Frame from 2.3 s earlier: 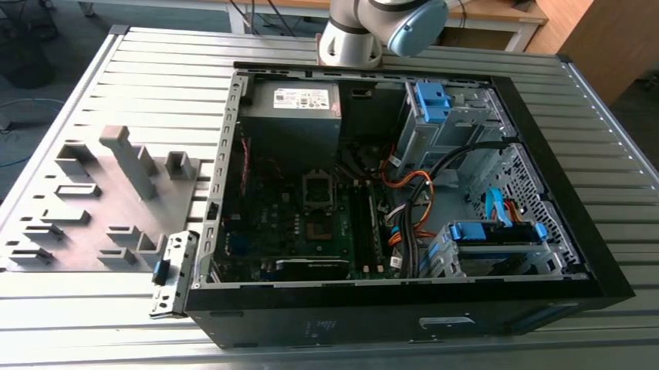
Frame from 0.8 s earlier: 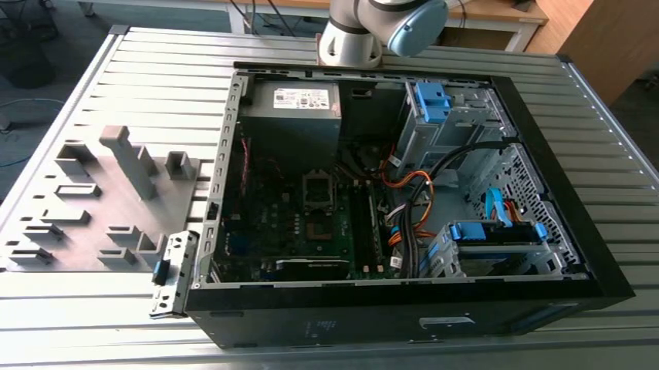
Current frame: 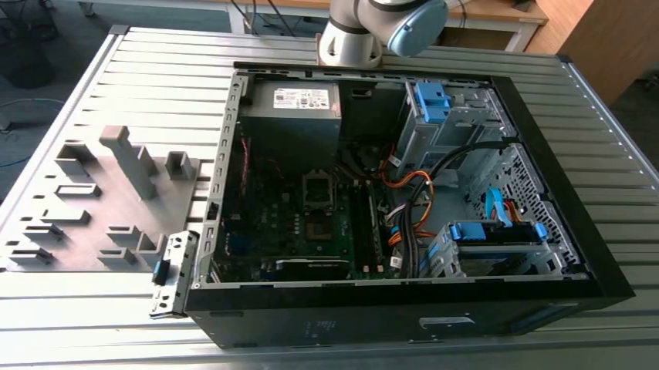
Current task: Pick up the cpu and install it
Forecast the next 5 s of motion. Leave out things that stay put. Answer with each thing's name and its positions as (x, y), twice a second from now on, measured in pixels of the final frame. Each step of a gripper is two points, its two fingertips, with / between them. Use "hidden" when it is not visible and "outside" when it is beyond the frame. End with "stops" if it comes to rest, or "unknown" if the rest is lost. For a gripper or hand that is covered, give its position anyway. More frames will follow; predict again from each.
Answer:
gripper: outside outside outside outside outside outside outside outside (14, 98)/outside (19, 98)/outside (20, 98)/outside

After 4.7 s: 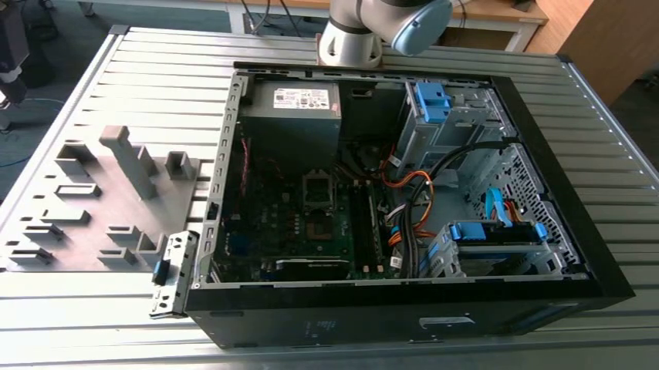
square silver CPU: hidden hidden (14, 97) (19, 97) (27, 97) (34, 97) (42, 98) (62, 98) (86, 99) (108, 99) (130, 99)
gripper: (19, 98)/outside (24, 98)/outside (38, 99)/outside (49, 99)/(10, 98) (49, 99)/(10, 97) (52, 99)/(13, 98) (67, 100)/(28, 98) (88, 101)/(49, 99) (110, 101)/(72, 99) (131, 102)/(94, 100) (153, 103)/(116, 101)

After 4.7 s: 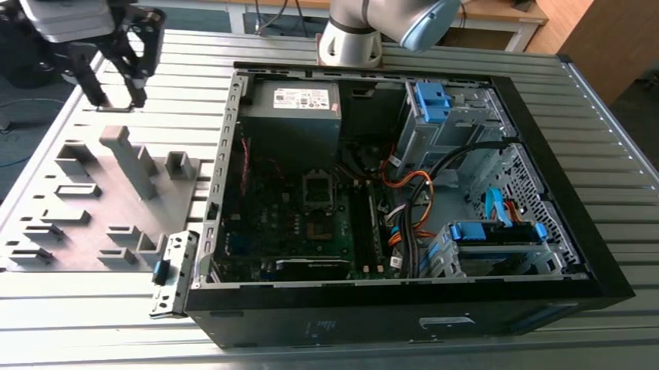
square silver CPU: (116, 99) (138, 100) (160, 101) (182, 102) (203, 102) (224, 103) (245, 104) (266, 105) (285, 105) (300, 106) (305, 109)
gripper: (140, 102)/(103, 100) (162, 103)/(125, 101) (183, 104)/(147, 102) (204, 105)/(168, 102) (224, 105)/(189, 103) (245, 106)/(210, 104) (265, 107)/(230, 104) (285, 107)/(251, 105) (304, 108)/(271, 105) (318, 109)/(285, 106) (321, 109)/(288, 107)

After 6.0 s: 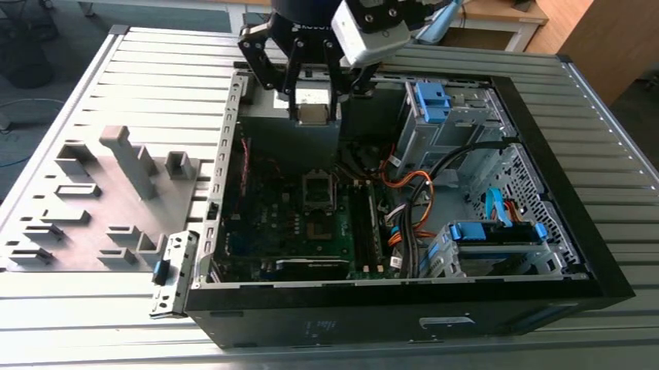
square silver CPU: (313, 114) (312, 116) (310, 119) (309, 121) (308, 123) (314, 125) (321, 127) (323, 135) (323, 144) (323, 150) (323, 154)
gripper: (330, 115)/(298, 115) (330, 122)/(298, 122) (330, 125)/(298, 123) (328, 125)/(296, 123) (326, 125)/(293, 123) (331, 126)/(298, 124) (338, 128)/(306, 126) (340, 134)/(308, 131) (341, 144)/(309, 141) (340, 151)/(309, 148) (340, 156)/(309, 153)

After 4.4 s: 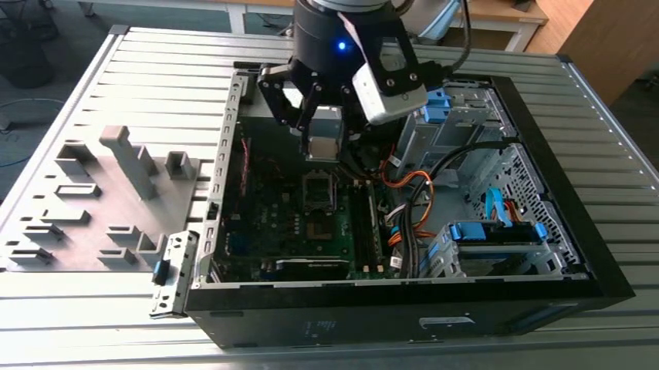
square silver CPU: (323, 149) (323, 154) (323, 158) (323, 160) (322, 160) (322, 160) (323, 163) (324, 165) (325, 167) (325, 172) (325, 175)
gripper: (341, 150)/(309, 148) (340, 155)/(309, 152) (340, 159)/(309, 157) (340, 161)/(309, 159) (340, 162)/(309, 159) (340, 162)/(309, 159) (339, 163)/(309, 161) (340, 166)/(310, 164) (343, 167)/(313, 166) (342, 171)/(313, 170) (341, 174)/(312, 173)

